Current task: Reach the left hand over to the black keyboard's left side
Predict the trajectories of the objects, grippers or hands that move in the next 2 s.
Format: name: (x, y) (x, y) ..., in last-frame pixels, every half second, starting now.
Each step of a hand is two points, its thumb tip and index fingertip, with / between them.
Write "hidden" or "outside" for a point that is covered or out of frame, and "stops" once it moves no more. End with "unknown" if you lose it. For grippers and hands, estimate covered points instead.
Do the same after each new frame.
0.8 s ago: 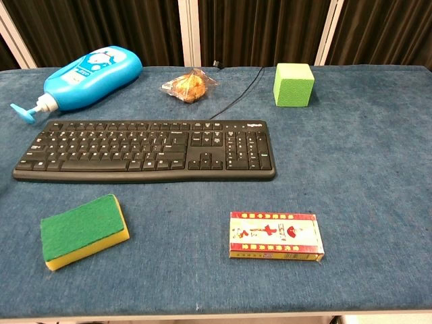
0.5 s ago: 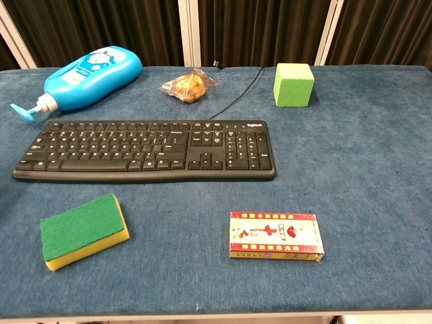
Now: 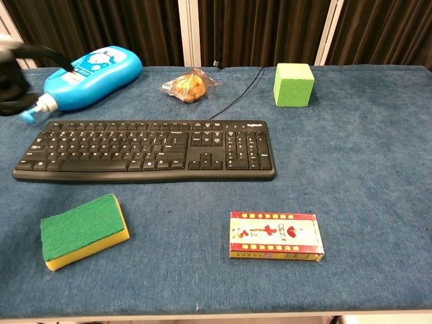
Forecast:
left robot hand: (36, 97)/(72, 70) (107, 110)/(132, 108) (108, 113)/(132, 110) (91, 108)/(108, 92) (20, 80)/(16, 11)

